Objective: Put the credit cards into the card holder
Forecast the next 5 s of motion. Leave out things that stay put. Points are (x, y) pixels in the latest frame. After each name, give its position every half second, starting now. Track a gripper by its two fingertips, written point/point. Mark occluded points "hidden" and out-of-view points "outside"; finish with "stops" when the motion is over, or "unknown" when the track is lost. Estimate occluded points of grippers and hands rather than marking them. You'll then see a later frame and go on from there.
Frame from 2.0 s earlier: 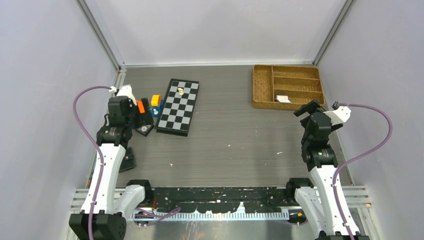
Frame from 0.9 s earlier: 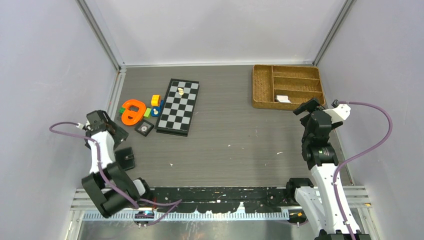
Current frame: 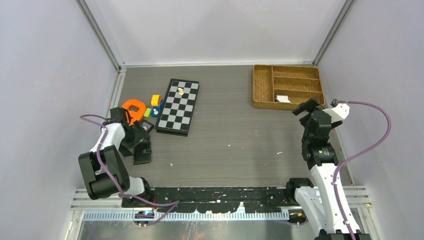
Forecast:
black card holder: (142, 152) (143, 152) (144, 152) (151, 154) (172, 156) (194, 156) (203, 153) stops
robot's left gripper: (133, 154)/(148, 141) (133, 157)/(149, 146) (136, 156)/(150, 148) (151, 151)/(155, 150) (173, 154)/(174, 154) (203, 153)/(205, 153) (190, 145)/(202, 146) (185, 155)/(196, 153) (187, 155)/(194, 153) (190, 153)/(194, 152) (192, 152)/(192, 152)
robot's right gripper: (303, 104)/(319, 118) (303, 104)/(319, 118) (303, 104)/(319, 117) (300, 104)/(316, 117) (290, 105)/(306, 116) (267, 109)/(281, 116) (228, 133)/(237, 134) (210, 143)/(217, 143) (206, 147)/(211, 146) (204, 152)/(207, 152) (202, 154)/(204, 154)

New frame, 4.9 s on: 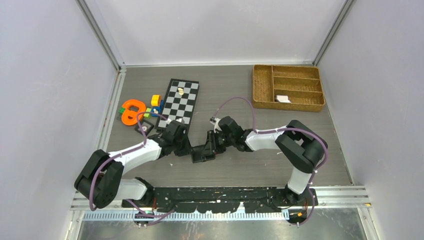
black card holder: (203, 154) (203, 155) (201, 156) (199, 158) (198, 159) (197, 161) (197, 164) (197, 165) (202, 162) stops
robot's left gripper: (192, 152)/(193, 152) (192, 152)/(192, 152) (192, 152)/(192, 152) (192, 151)/(192, 151) (192, 151)/(192, 151) (192, 149)/(193, 149) (187, 154)/(189, 153) (183, 159)/(191, 157) (191, 163)/(196, 161) stops
robot's right gripper: (202, 154)/(205, 154) (202, 155)/(203, 154) (200, 158)/(200, 158) (196, 160)/(196, 160) (193, 161)/(193, 161) (190, 164)/(190, 164) (196, 159)/(200, 158) (206, 167)/(216, 166) (206, 157)/(214, 158) (209, 147)/(220, 147) (202, 155)/(208, 155)

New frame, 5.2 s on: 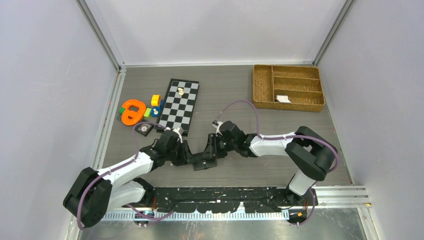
black card holder: (205, 161) (205, 161) (205, 162) (202, 167) (197, 170) (199, 167) (203, 164) (208, 162) stops
robot's left gripper: (191, 162)/(195, 161) (194, 161)/(195, 161) (194, 160)/(194, 160) (193, 158)/(194, 158) (192, 158)/(192, 157) (192, 157)/(192, 156) (189, 149)/(195, 147) (190, 157)/(198, 154) (197, 158)/(201, 156) (200, 156)/(200, 156) (200, 156)/(201, 156)
robot's right gripper: (202, 158)/(206, 158) (202, 162)/(207, 162) (202, 164)/(203, 164) (198, 169)/(198, 169) (194, 168)/(194, 168) (190, 166)/(190, 166) (205, 161)/(205, 160) (208, 155)/(214, 153) (204, 160)/(208, 159) (203, 159)/(204, 159) (203, 159)/(203, 159)

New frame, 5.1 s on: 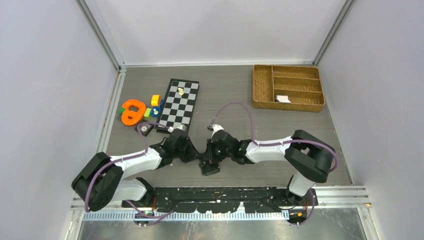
robot's left gripper: (200, 156)/(201, 156) (201, 158)/(202, 158) (193, 158)/(203, 154) (194, 164)/(206, 162) (199, 165)/(202, 164) (202, 158)/(203, 158) (203, 159)/(203, 158) (203, 159)/(203, 158) (202, 158)/(203, 158) (200, 157)/(200, 157) (196, 153)/(196, 152)
robot's right gripper: (203, 160)/(203, 160) (200, 164)/(200, 164) (206, 156)/(216, 152) (212, 157)/(224, 154) (214, 158)/(226, 155) (210, 161)/(223, 156) (208, 159)/(220, 155) (208, 162)/(220, 157) (209, 162)/(220, 158) (215, 159)/(226, 155) (231, 147)/(244, 147)

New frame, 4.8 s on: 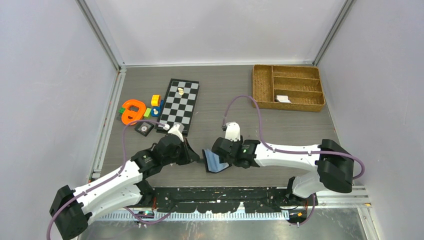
robot's left gripper: (197, 156)/(198, 156) (197, 151)/(197, 151) (205, 145)/(206, 145) (204, 146)/(205, 146) (196, 150)/(197, 150) (195, 152)/(196, 152) (193, 154)/(194, 154) stops
robot's right gripper: (223, 155)/(235, 153) (234, 143)/(247, 144) (220, 139)/(234, 139) (219, 144)/(232, 145) (222, 149)/(230, 150) (221, 153)/(228, 154) (215, 154)/(222, 155) (209, 154)/(215, 155) (204, 153)/(210, 154) (199, 151)/(205, 152) (197, 148)/(203, 149)

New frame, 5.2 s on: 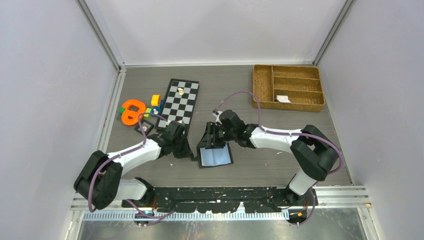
robot's left gripper: (191, 155)/(192, 155) (190, 155)/(192, 154) (187, 148)/(197, 146) (195, 148)/(204, 146) (197, 151)/(200, 150) (196, 151)/(201, 149) (191, 132)/(205, 131) (174, 116)/(191, 120) (168, 121)/(186, 126) stops
robot's right gripper: (198, 147)/(205, 148) (205, 150)/(211, 151) (208, 152)/(212, 153) (208, 152)/(213, 153) (207, 151)/(214, 152) (217, 126)/(232, 127) (271, 105)/(286, 115) (287, 98)/(296, 113) (283, 90)/(290, 106) (282, 94)/(287, 107) (283, 94)/(287, 104)

